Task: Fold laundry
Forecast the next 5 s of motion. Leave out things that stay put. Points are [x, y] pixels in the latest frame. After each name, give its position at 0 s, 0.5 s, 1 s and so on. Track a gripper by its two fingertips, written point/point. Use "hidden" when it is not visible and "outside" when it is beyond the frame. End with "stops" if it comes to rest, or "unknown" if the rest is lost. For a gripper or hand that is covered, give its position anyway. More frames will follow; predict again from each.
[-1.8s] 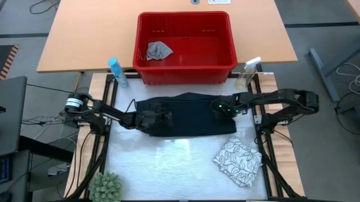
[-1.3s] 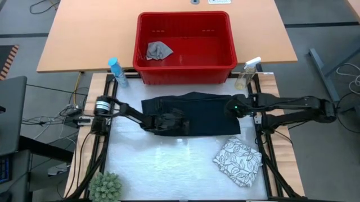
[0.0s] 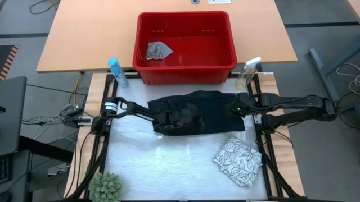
dark shorts: [197, 113] [197, 112] [197, 111] [196, 111] [195, 110] [192, 109] [190, 109] [190, 109] [188, 109] stops
robot's left gripper: [206, 115]/[206, 115] [182, 119]/[182, 119] [191, 115]/[191, 115] [204, 114]/[204, 114] [202, 114]/[202, 114] [207, 118]/[207, 118] [177, 109]/[177, 109] [165, 119]/[165, 119] [168, 125]/[168, 125] [170, 125]/[170, 125] [175, 128]/[175, 128]
robot's right gripper: [232, 111]/[233, 111] [236, 109]/[236, 109] [236, 108]/[237, 108] [236, 109]/[237, 109] [235, 111]/[235, 111] [223, 104]/[223, 104] [221, 103]/[222, 103] [223, 103]/[223, 103] [220, 104]/[221, 103] [207, 100]/[208, 100] [198, 101]/[198, 101]

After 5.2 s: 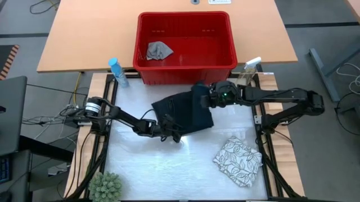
robot's left gripper: [179, 129]/[179, 129] [187, 131]/[187, 131] [165, 126]/[165, 126] [163, 129]/[163, 129] [172, 130]/[172, 130] stops
robot's right gripper: [196, 102]/[196, 102] [191, 106]/[192, 105] [193, 106]/[193, 106] [193, 107]/[193, 107] [190, 107]/[191, 107] [181, 115]/[182, 115] [175, 118]/[175, 118] [175, 115]/[176, 115] [174, 109]/[176, 109] [179, 111]/[183, 109] [181, 110]/[186, 107]

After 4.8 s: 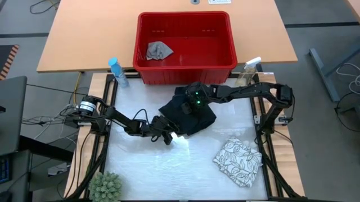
robot's left gripper: [174, 130]/[174, 130] [174, 130]/[174, 130] [174, 130]/[174, 130] [174, 130]/[174, 130] [174, 130]/[174, 130] [176, 131]/[176, 131] [174, 113]/[174, 113] [177, 112]/[177, 112] [173, 111]/[173, 111] [171, 108]/[171, 108] [178, 102]/[178, 102]
robot's right gripper: [179, 110]/[184, 108] [187, 109]/[192, 106] [190, 104]/[195, 101] [192, 100]/[196, 98] [191, 99]/[195, 97] [185, 103]/[188, 99] [180, 114]/[181, 109] [177, 129]/[177, 123] [178, 130]/[180, 125] [178, 124]/[180, 119] [184, 96]/[188, 91]

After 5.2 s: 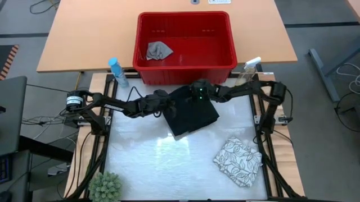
robot's left gripper: [178, 99]/[178, 99] [179, 103]/[179, 103] [179, 104]/[179, 104] [179, 105]/[179, 105] [186, 99]/[186, 99] [184, 101]/[184, 101] [182, 94]/[182, 94] [171, 96]/[171, 96] [173, 93]/[173, 93] [183, 104]/[183, 104] [190, 120]/[190, 120]
robot's right gripper: [185, 96]/[188, 92] [185, 96]/[188, 93] [197, 99]/[200, 95] [207, 112]/[209, 110] [203, 114]/[205, 112] [199, 96]/[201, 95] [192, 87]/[193, 87] [192, 91]/[192, 91] [192, 84]/[193, 83] [195, 95]/[195, 95] [202, 108]/[202, 108]

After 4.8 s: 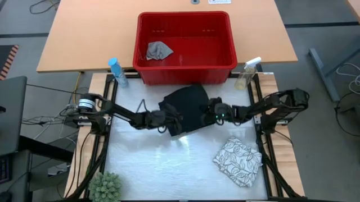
dark shorts: [188, 110] [188, 110] [188, 110] [188, 111] [188, 112] [188, 112] [188, 112] [188, 113] [190, 117] stops
robot's left gripper: [187, 114]/[187, 114] [190, 123]/[190, 123] [193, 120]/[193, 120] [193, 126]/[193, 126] [193, 128]/[193, 128] [191, 104]/[191, 104] [182, 92]/[182, 92] [179, 99]/[179, 99] [180, 98]/[180, 98] [182, 108]/[182, 109] [190, 125]/[191, 131]
robot's right gripper: [199, 106]/[199, 106] [202, 112]/[203, 112] [200, 105]/[201, 105] [200, 118]/[201, 118] [199, 121]/[199, 121] [204, 97]/[204, 97] [201, 100]/[201, 99] [197, 101]/[198, 101] [204, 107]/[204, 107] [221, 143]/[222, 142] [244, 164]/[245, 160]

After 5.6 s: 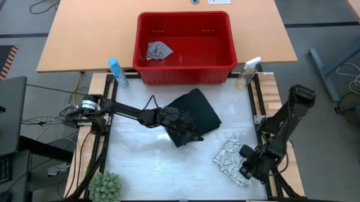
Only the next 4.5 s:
folded leaf-patterned cloth: [238, 162] [225, 159] [211, 157] [210, 157] [212, 163] [217, 168] [220, 169] stops
robot's left gripper: [203, 135]/[204, 140] [197, 142]/[197, 146] [188, 144]/[189, 149] [190, 143]/[191, 151] [191, 152]/[192, 159] [201, 150]/[204, 156] [205, 156]/[208, 163] [203, 154]/[207, 162] [205, 159]/[207, 164] [209, 162]/[209, 162]
robot's right gripper: [243, 167]/[245, 164] [224, 166]/[224, 166] [213, 164]/[214, 162] [217, 165]/[218, 164] [219, 176]/[220, 175] [231, 180]/[232, 178] [232, 181]/[232, 179] [231, 180]/[232, 179] [229, 179]/[230, 178] [229, 178]/[229, 176]

